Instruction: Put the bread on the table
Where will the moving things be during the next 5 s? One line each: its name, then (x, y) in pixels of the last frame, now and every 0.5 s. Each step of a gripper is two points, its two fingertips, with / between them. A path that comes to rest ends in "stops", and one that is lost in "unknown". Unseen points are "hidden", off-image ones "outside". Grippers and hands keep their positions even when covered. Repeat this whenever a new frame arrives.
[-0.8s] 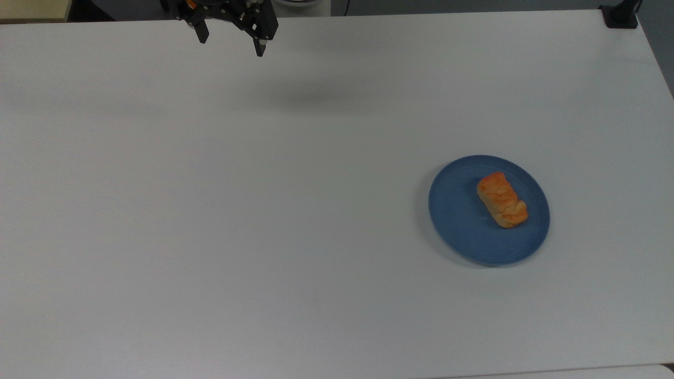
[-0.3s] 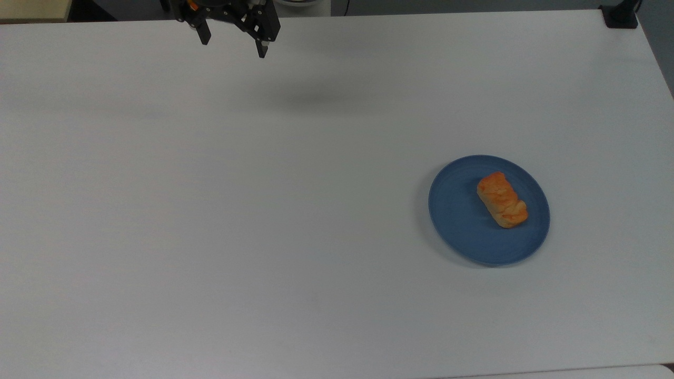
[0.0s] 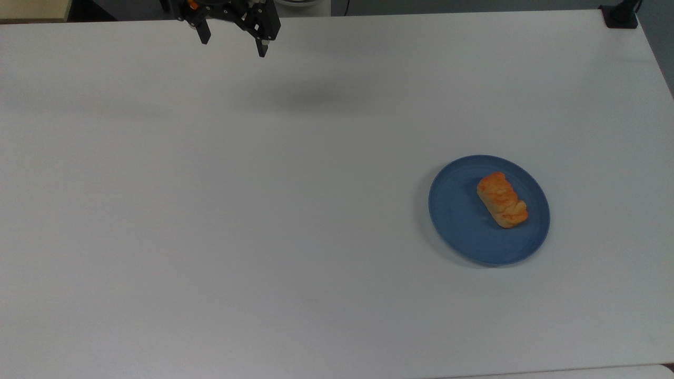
gripper: (209, 40)/(262, 52) (211, 41)/(264, 53) (242, 59)/(298, 66) (341, 133)/(399, 134) (419, 183)/(473, 178) (463, 187)/(513, 179) (482, 188)/(526, 179) (479, 200)/(520, 192) (477, 205)/(514, 197) (494, 208)/(503, 206) (505, 206)/(512, 204)

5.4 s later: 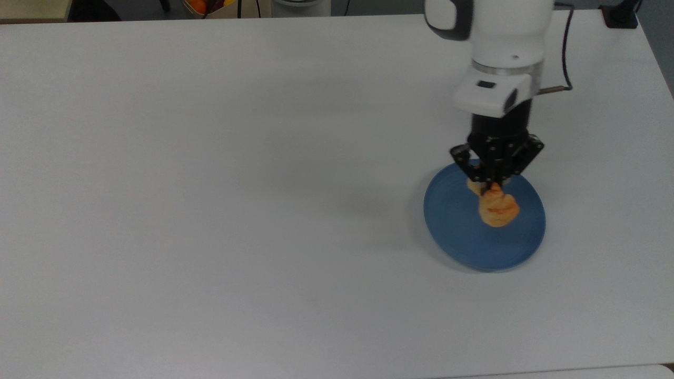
golden bread pastry: (493, 197) (374, 182) (276, 178) (269, 202) (274, 218) (277, 226) (280, 235) stops
gripper: (489, 198)/(495, 197) (369, 180)/(376, 180) (258, 171)/(265, 172) (268, 209)/(275, 209) (271, 218)/(277, 219) (274, 228)/(280, 228) (277, 235)/(284, 236) (261, 231)/(297, 235) (256, 228)/(302, 234) (243, 187)/(293, 198) (235, 62)/(289, 77)

